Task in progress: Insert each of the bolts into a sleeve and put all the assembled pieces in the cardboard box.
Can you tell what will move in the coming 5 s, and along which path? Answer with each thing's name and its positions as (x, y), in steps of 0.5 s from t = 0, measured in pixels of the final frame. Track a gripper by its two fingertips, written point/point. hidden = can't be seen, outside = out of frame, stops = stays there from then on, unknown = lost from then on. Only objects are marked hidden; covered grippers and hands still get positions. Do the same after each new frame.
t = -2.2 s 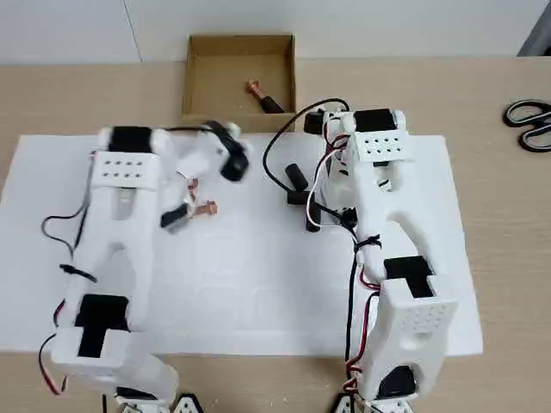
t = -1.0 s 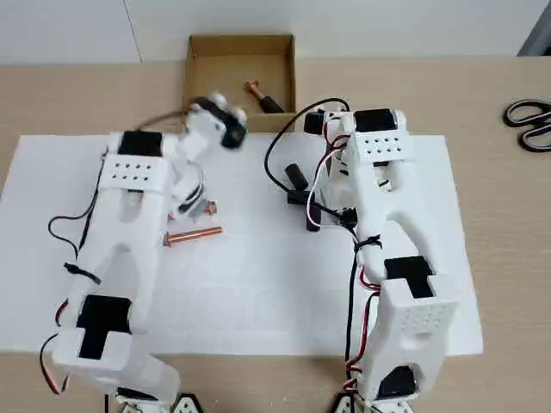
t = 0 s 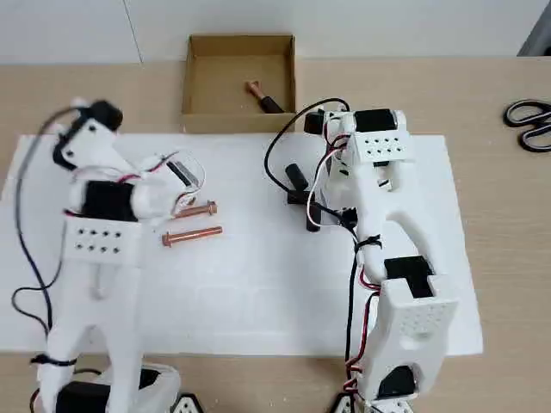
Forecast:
copper bolt: (192, 236) (192, 236) (192, 236) (192, 236) (192, 236) (192, 236) (193, 240) (186, 239) (170, 238) (164, 250) (164, 252)
left gripper: (166, 188)/(191, 179) (177, 228)/(201, 213) (171, 229)/(194, 209) (166, 230)/(186, 206) (168, 239)/(183, 219) (173, 244)/(184, 227) (177, 246)/(186, 232) (174, 236)/(185, 228) (164, 231)/(177, 230) (159, 241)/(172, 243) (159, 243)/(172, 245)

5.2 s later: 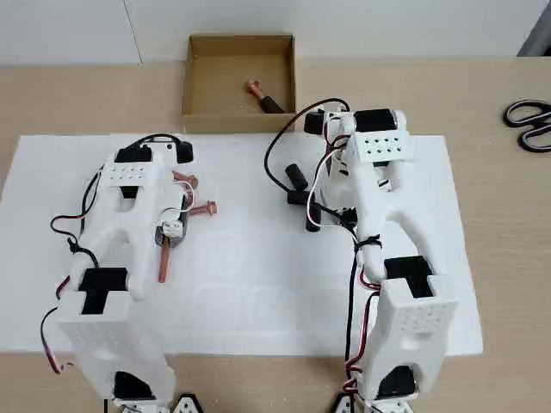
copper bolt: (164, 253) (151, 223) (141, 229) (189, 212) (225, 192) (259, 170) (283, 162) (283, 177) (284, 190) (288, 204) (292, 217)
black sleeve: (349, 217) (354, 190) (366, 199) (325, 215) (311, 223) (304, 231) (300, 235) (299, 235) (297, 237) (296, 239) (295, 242)
left gripper: (159, 244)/(172, 245) (146, 206)/(158, 207) (136, 210)/(150, 210) (180, 190)/(194, 191) (216, 172)/(232, 172) (251, 154)/(268, 154) (275, 151)/(294, 151) (275, 165)/(294, 165) (275, 180)/(294, 179) (279, 194)/(298, 193) (283, 209)/(301, 208)
right gripper: (357, 211)/(339, 213) (362, 186)/(344, 188) (375, 199)/(356, 202) (336, 215)/(320, 224) (322, 223)/(304, 232) (313, 230)/(294, 237) (308, 233)/(288, 241) (307, 234)/(288, 242) (306, 235)/(287, 243) stops

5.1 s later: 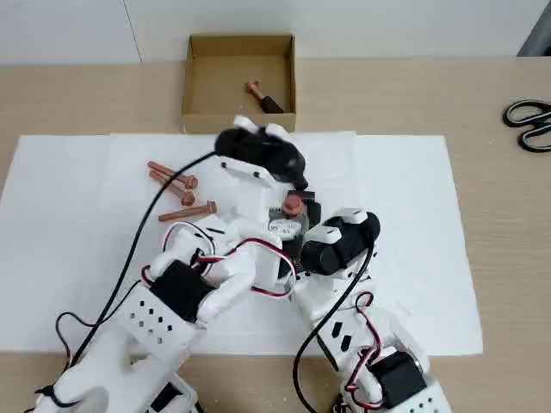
copper bolt: (293, 219) (292, 231) (293, 236) (309, 231) hidden hidden hidden hidden hidden hidden (280, 95)
black sleeve: (295, 243) hidden hidden (309, 242) (327, 161) hidden hidden hidden hidden hidden (283, 106)
copper bolt with black sleeve: (266, 98) (266, 98) (266, 98) (266, 98) (266, 98) (266, 98) (265, 98) (260, 99) (255, 99) stops
left gripper: (283, 212)/(302, 211) (281, 218)/(301, 223) (263, 210)/(300, 220) (164, 206)/(206, 198) (158, 214)/(200, 205) (159, 215)/(200, 206) (159, 215)/(201, 207) (160, 216)/(200, 209) (160, 218)/(199, 210) (158, 219)/(197, 211) (149, 220)/(193, 214)
right gripper: (305, 238)/(286, 246) (304, 239)/(285, 247) (303, 239)/(285, 247) (318, 233)/(299, 238) (335, 156)/(315, 162) (309, 117)/(290, 123) (288, 86)/(271, 92) (293, 84)/(273, 91) (298, 82)/(275, 90) (311, 80)/(285, 87) (346, 93)/(317, 97)

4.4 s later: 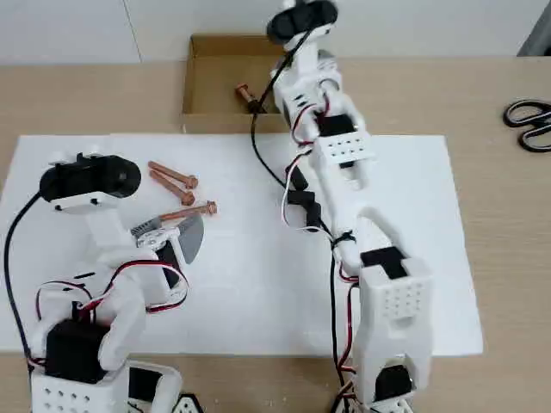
black sleeve: (313, 217) (313, 217) (313, 217) (313, 217) (313, 217) (313, 217) (313, 217) (319, 218) (327, 219) (356, 183) (357, 183)
left gripper: (160, 219)/(199, 212) (150, 219)/(191, 211) (147, 224)/(198, 225) (156, 226)/(214, 229) (161, 232)/(217, 234) (164, 234)/(218, 236) (164, 234)/(218, 236) (164, 234)/(218, 236) (164, 234)/(218, 236) (146, 229)/(200, 234) (148, 211)/(197, 221)
right gripper: (301, 81)/(276, 89) (350, 76)/(321, 79) (328, 164)/(299, 166) (324, 198)/(292, 202) (324, 206)/(296, 210) (324, 212)/(300, 215) (322, 213)/(303, 216) (327, 213)/(310, 216) (337, 214)/(319, 216) (366, 179)/(347, 180) (367, 179)/(348, 180)

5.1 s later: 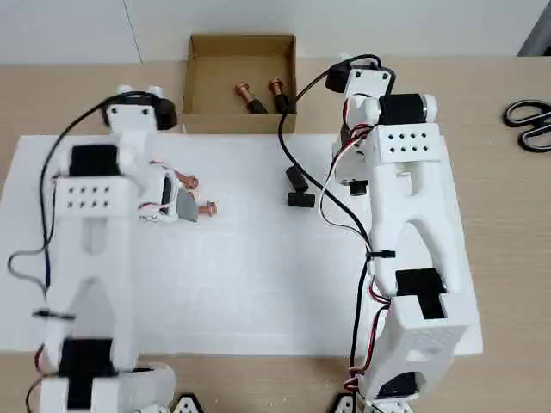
copper bolt: (189, 213) (189, 213) (189, 213) (189, 213) (199, 218) (199, 230) (192, 244) (176, 260) stops
left gripper: (148, 207)/(196, 219) (153, 199)/(183, 230) (168, 203)/(194, 231) (175, 206)/(191, 232) (191, 215)/(199, 227) (193, 226)/(201, 238) (190, 236)/(199, 247) (179, 245)/(191, 255) (177, 240)/(192, 248) (176, 238)/(192, 246) (176, 241)/(191, 251)

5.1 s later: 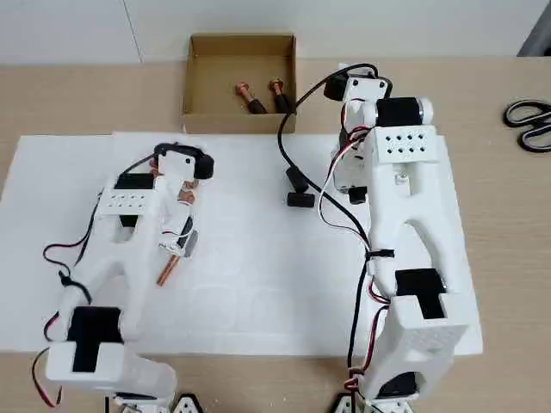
copper bolt: (175, 260) (175, 260) (182, 260) (184, 233) (186, 205) (195, 186) (209, 172) (224, 159) (248, 170) (270, 187) (269, 194)
black sleeve: (357, 190) (357, 190) (357, 190) (358, 189) (359, 188) (346, 198) (326, 214) (305, 231) (291, 240) (282, 246) (282, 247)
left gripper: (176, 242)/(191, 252) (177, 244)/(190, 253) (183, 244)/(196, 250) (182, 218)/(197, 221) (181, 192)/(198, 193) (189, 173)/(207, 173) (202, 159)/(221, 158) (216, 146)/(236, 144) (240, 158)/(260, 158) (261, 176)/(281, 177) (260, 184)/(280, 185)
right gripper: (366, 185)/(347, 187) (366, 185)/(347, 187) (366, 185)/(347, 187) (367, 186)/(348, 189) (368, 187)/(348, 190) (356, 197)/(336, 200) (335, 212)/(314, 216) (314, 228)/(293, 232) (300, 237)/(279, 243) (290, 245)/(270, 252) (290, 245)/(270, 253)

